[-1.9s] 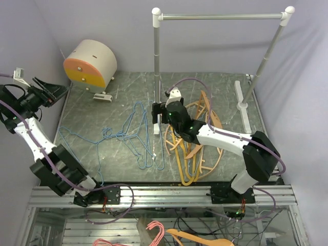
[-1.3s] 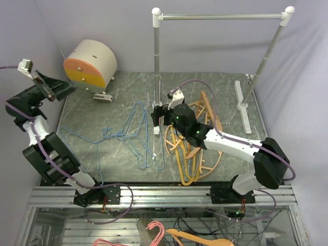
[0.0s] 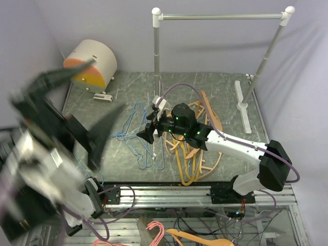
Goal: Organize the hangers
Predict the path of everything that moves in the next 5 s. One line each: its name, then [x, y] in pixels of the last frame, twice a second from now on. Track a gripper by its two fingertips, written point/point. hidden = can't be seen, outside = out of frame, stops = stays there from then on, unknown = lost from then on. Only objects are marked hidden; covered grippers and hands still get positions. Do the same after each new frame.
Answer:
blue wire hanger: [146, 136] [146, 136] [146, 136] [146, 136] [146, 136] [146, 136] [146, 136] [145, 136] [143, 131] [165, 122] [181, 97]
left gripper: [125, 106]/[95, 61] [11, 14]/[1, 21] outside [84, 55]/[41, 51] [112, 79]/[88, 78] [117, 110]/[104, 106] [116, 121]/[105, 117] [114, 116]/[102, 111] [108, 110]/[94, 105] [104, 108]/[88, 104] [102, 110]/[86, 106]
right gripper: [151, 143]/[137, 134] [157, 146]/[143, 135] [140, 131]/[152, 117] [115, 146]/[128, 127] [137, 153]/[132, 141] [142, 150]/[131, 137] [142, 149]/[131, 135] [143, 146]/[137, 140] [142, 139]/[139, 136] [162, 129]/[160, 127] [177, 101]/[177, 99]

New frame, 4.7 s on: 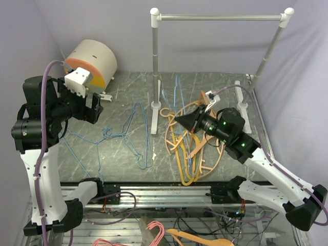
blue wire hanger: [180, 114] [182, 81] [180, 57] [174, 50] [172, 53] [171, 58] [170, 57] [171, 56] [171, 56] [169, 55] [167, 55]
left gripper: [102, 109]/[86, 105] [102, 111]/[86, 107] [102, 112]/[86, 109] [102, 112]/[86, 109] [103, 114]/[88, 111] [105, 116]/[90, 113] [109, 120]/[96, 116] [111, 122]/[98, 118] stops
right gripper: [175, 120]/[175, 118] [179, 83]/[179, 81] [178, 56]/[178, 55] [173, 49]/[173, 47] [174, 57]/[173, 55] [180, 74]/[178, 70] [163, 140]/[155, 134] [144, 155]/[134, 140] [133, 152]/[123, 137] [131, 151]/[121, 138] [131, 146]/[124, 139]

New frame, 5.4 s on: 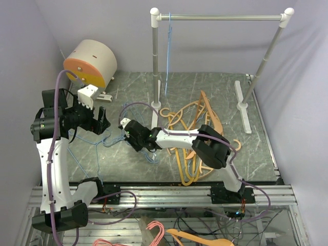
blue wire hanger: [133, 136] [135, 138] [136, 138] [136, 137] [136, 137] [137, 136] [139, 134] [139, 130] [148, 133] [175, 139] [197, 97]
left gripper: [110, 125]/[98, 119] [111, 140]/[105, 125] [113, 151]/[115, 130] [115, 149]/[117, 132] [116, 144]/[117, 135] [117, 138]/[118, 134] [118, 133]/[118, 129] [117, 129]/[118, 126] [118, 125]/[117, 93] [113, 110]/[100, 97] [113, 100]/[98, 94]
right gripper: [131, 143]/[127, 139] [136, 145]/[133, 142] [136, 144]/[133, 141] [137, 143]/[134, 140] [138, 143]/[135, 140] [139, 147]/[133, 138] [140, 150]/[132, 137] [140, 143]/[137, 139] [153, 150]/[151, 148] [178, 157]/[177, 156] [192, 109]/[191, 107]

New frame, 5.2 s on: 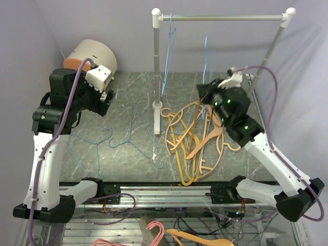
blue wire hanger: [207, 78] [196, 55] [184, 53] [181, 54] [182, 54] [180, 53] [178, 55] [175, 55] [173, 54] stops
blue wire hanger: [86, 149] [86, 149] [86, 149] [86, 149] [86, 149] [86, 149] [86, 149] [88, 147] [95, 137] [103, 130] [108, 129]
left gripper: [113, 95]/[97, 92] [119, 116]/[106, 107] [123, 129]/[112, 118] [124, 138]/[115, 126] [120, 143]/[112, 132] [114, 138]/[106, 130] [110, 136]/[106, 133] [108, 133]/[106, 131] [109, 122]/[107, 121] [113, 115]/[110, 113] [117, 114]/[114, 112]
right gripper: [198, 87]/[197, 85] [188, 65]/[188, 63] [182, 68]/[177, 62] [187, 90]/[179, 79] [192, 112]/[184, 101] [189, 126]/[180, 117] [188, 125]/[179, 116] [186, 128]/[178, 120] [168, 137]/[157, 131] [142, 140]/[130, 136] [124, 140]/[111, 137]

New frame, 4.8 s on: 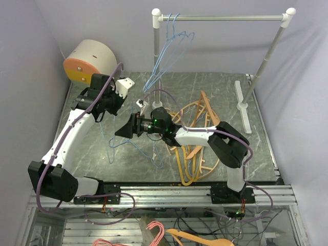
blue wire hanger: [108, 129] [109, 128] [135, 135] [162, 142] [190, 125] [215, 92] [195, 62] [188, 56] [177, 55] [173, 55] [168, 54]
left gripper: [116, 114]/[114, 112] [117, 113]/[114, 112] [115, 110]/[107, 104] [113, 106]/[100, 97] [110, 105]/[95, 95] [107, 95]/[90, 91] [110, 94]/[94, 91] [113, 97]/[98, 93] [117, 105]/[103, 99] [124, 132]/[113, 122] [136, 141]/[131, 126]
right gripper: [127, 137]/[115, 134] [119, 143]/[107, 140] [138, 148]/[130, 146] [157, 154]/[154, 152] [185, 138]/[184, 136] [208, 102]/[207, 100] [193, 75]/[192, 72] [185, 65]/[184, 63] [177, 65]/[176, 61] [185, 82]/[179, 67] [189, 107]/[185, 94]

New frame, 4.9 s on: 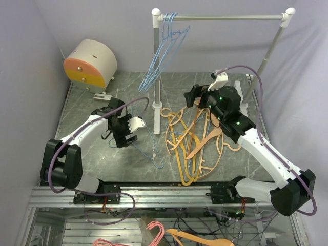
blue wire hanger: [165, 54] [168, 53] [166, 53] [166, 54] [167, 54] [169, 54] [169, 54] stops
blue wire hanger: [168, 54] [172, 52] [170, 53] [170, 54] [170, 55] [171, 55] [172, 55] [174, 55] stops
left gripper: [136, 140]/[130, 126] [138, 147]/[139, 130] [139, 146]/[140, 136] [138, 146]/[139, 140] [136, 146]/[137, 144] [135, 146]/[136, 144] [136, 144]/[137, 142] [138, 140]/[139, 138] [140, 140]/[141, 134] [141, 138]/[145, 110] [134, 101]/[116, 55]
right gripper: [189, 107]/[185, 93] [191, 111]/[186, 98] [185, 124]/[179, 114] [177, 139]/[170, 131] [168, 156]/[157, 150] [160, 164]/[149, 161] [156, 163]/[147, 161] [155, 163]/[146, 158] [156, 157]/[150, 152] [158, 154]/[156, 151] [163, 160]/[162, 158]

